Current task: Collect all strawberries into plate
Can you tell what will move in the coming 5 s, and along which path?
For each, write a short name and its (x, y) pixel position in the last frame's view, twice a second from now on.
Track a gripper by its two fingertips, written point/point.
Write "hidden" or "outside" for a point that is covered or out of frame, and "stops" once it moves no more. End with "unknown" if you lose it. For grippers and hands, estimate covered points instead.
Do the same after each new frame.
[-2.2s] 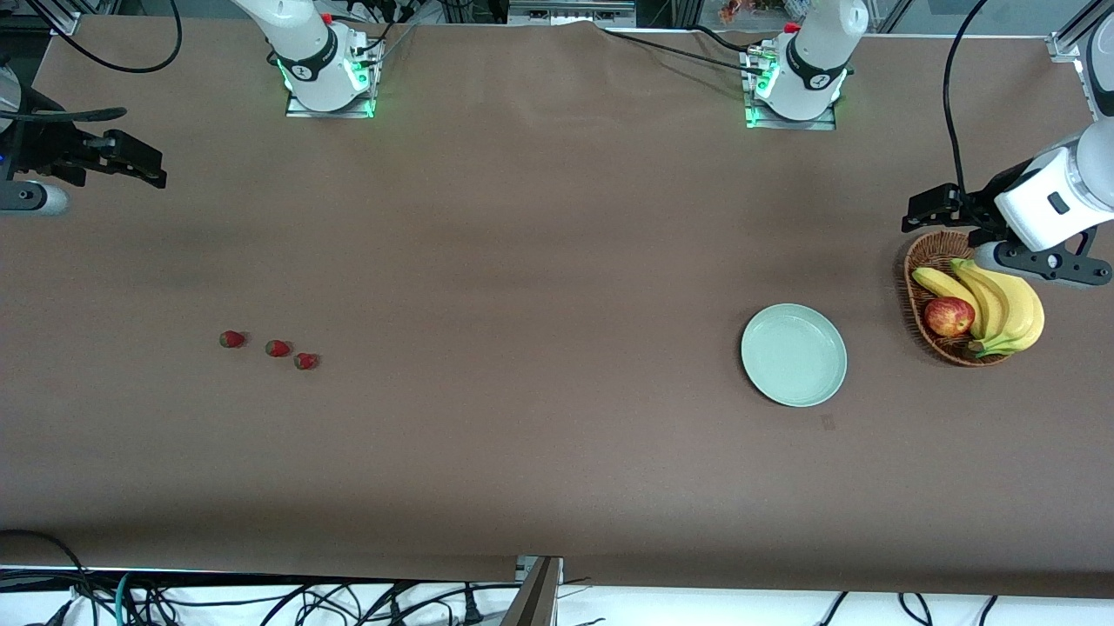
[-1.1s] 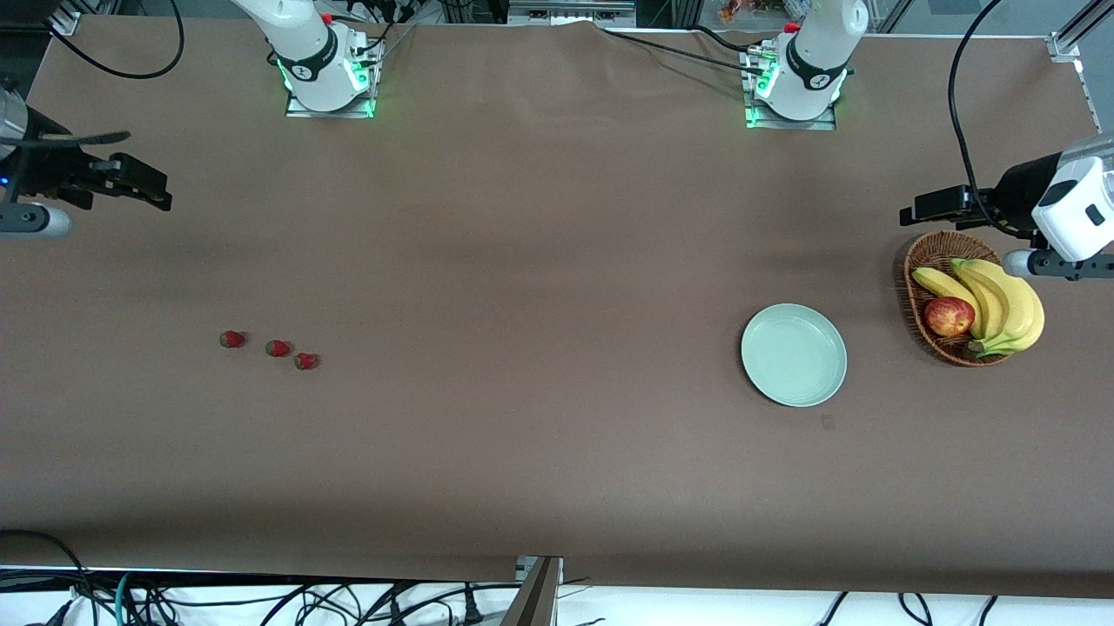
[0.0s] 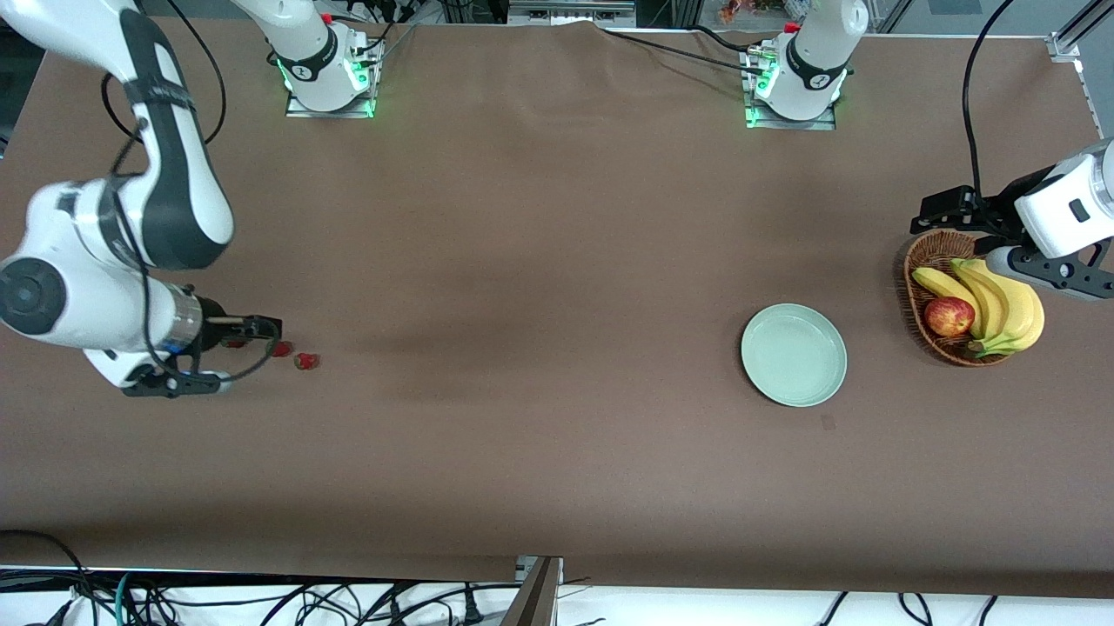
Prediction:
red strawberry: (305, 362) hidden hidden hidden hidden hidden hidden hidden (635, 304) stops
robot's left gripper: (915, 228)/(974, 246) (913, 234)/(977, 254) (914, 231)/(976, 251) (912, 236)/(975, 249) (920, 238)/(986, 251) (931, 259)/(997, 261) (913, 232)/(982, 236) stops
robot's right gripper: (220, 335)/(274, 334) (262, 373)/(311, 371) (281, 373)/(327, 370) (287, 365)/(331, 362) (298, 362)/(326, 359) (322, 370)/(340, 368) (465, 341)/(483, 346) (600, 310)/(615, 316) (620, 301)/(645, 309) (514, 341)/(560, 352) (342, 358)/(392, 359)

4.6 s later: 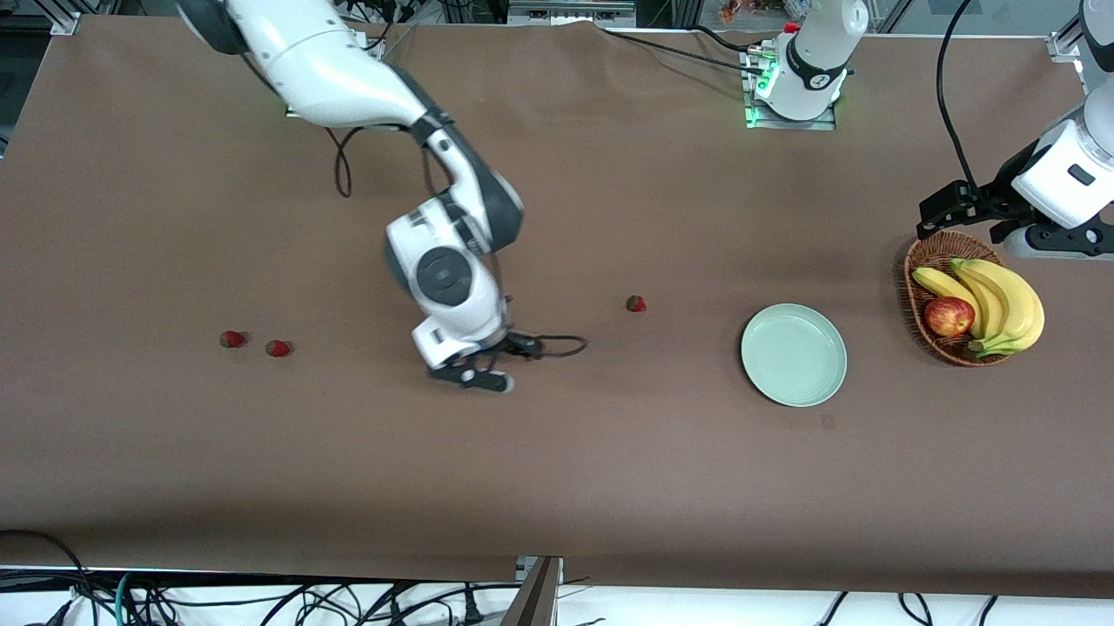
red strawberry: (277, 348) hidden (277, 348) (277, 348) (281, 348) (287, 347) (337, 341) (406, 334) hidden hidden (623, 320)
robot's left gripper: (921, 233)/(988, 236) (920, 233)/(987, 236) (914, 234)/(980, 237) (791, 273)/(846, 279) (732, 280)/(786, 276) (633, 307)/(677, 293) (615, 310)/(655, 296) (623, 306)/(641, 300) (666, 318)/(681, 313) (796, 342)/(813, 341) (786, 340)/(804, 339)
robot's right gripper: (478, 347)/(526, 356) (314, 360)/(364, 360) (264, 360)/(313, 355) (250, 361)/(296, 355) (258, 357)/(303, 350) (272, 353)/(295, 350) (306, 355)/(322, 353) (410, 338)/(426, 341) (460, 333)/(476, 339) (550, 331)/(564, 338) (613, 317)/(626, 323)

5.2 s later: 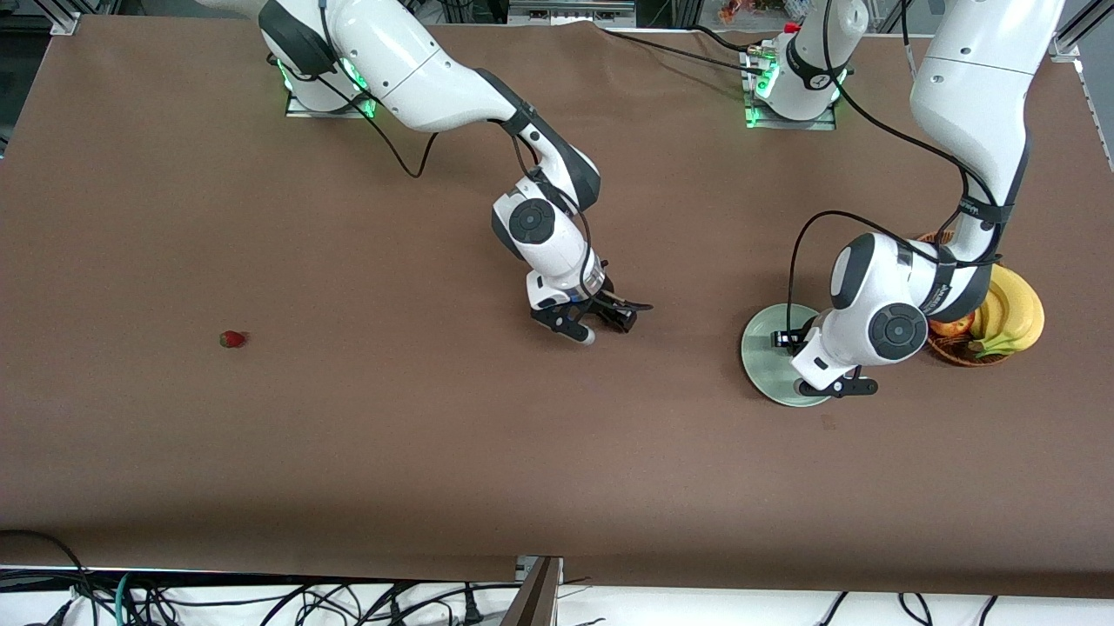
red strawberry: (623, 320) (625, 322) hidden hidden hidden hidden hidden hidden hidden hidden (780, 320)
red strawberry: (231, 339) (231, 339) (231, 339) (231, 339) (231, 339) hidden hidden hidden (292, 353) hidden hidden
robot's left gripper: (781, 340)/(811, 339) (765, 330)/(813, 329) (660, 309)/(708, 306) (607, 329)/(652, 327) (609, 326)/(649, 324) (615, 323)/(632, 321) (631, 331)/(646, 328) (730, 345)/(747, 348) (759, 345)/(776, 351) (753, 341)/(798, 356) (753, 337)/(799, 350)
robot's right gripper: (609, 320)/(627, 328) (517, 352)/(562, 363) (339, 363)/(388, 360) (239, 363)/(285, 350) (214, 358)/(258, 345) (215, 350)/(257, 336) (212, 343)/(249, 331) (224, 334)/(240, 329) (275, 351)/(290, 347) (450, 339)/(467, 341) (575, 318)/(589, 323)

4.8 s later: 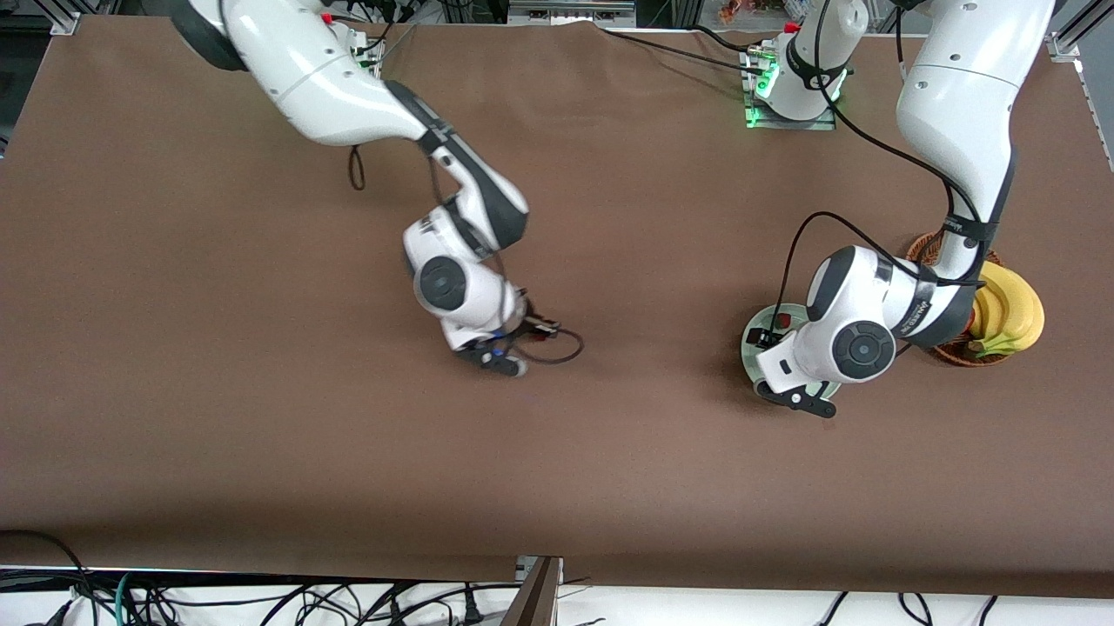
red strawberry: hidden hidden (590, 323) (590, 323) (590, 323) (590, 323) hidden hidden hidden hidden (764, 334)
robot's left gripper: (759, 342)/(806, 357) (734, 335)/(780, 342) (674, 320)/(719, 319) (611, 335)/(650, 317) (586, 337)/(621, 313) (581, 332)/(609, 313) (588, 327)/(600, 319) (642, 332)/(656, 325) (736, 340)/(752, 339) (772, 341)/(800, 348) (777, 345)/(826, 358)
robot's right gripper: (531, 327)/(547, 332) (582, 316)/(597, 321) (538, 332)/(580, 345) (358, 346)/(407, 348) (206, 309)/(266, 305) (133, 225)/(204, 223) (117, 185)/(192, 184) (91, 178)/(161, 181) (94, 181)/(164, 183) (92, 189)/(163, 192) (92, 191)/(162, 193)

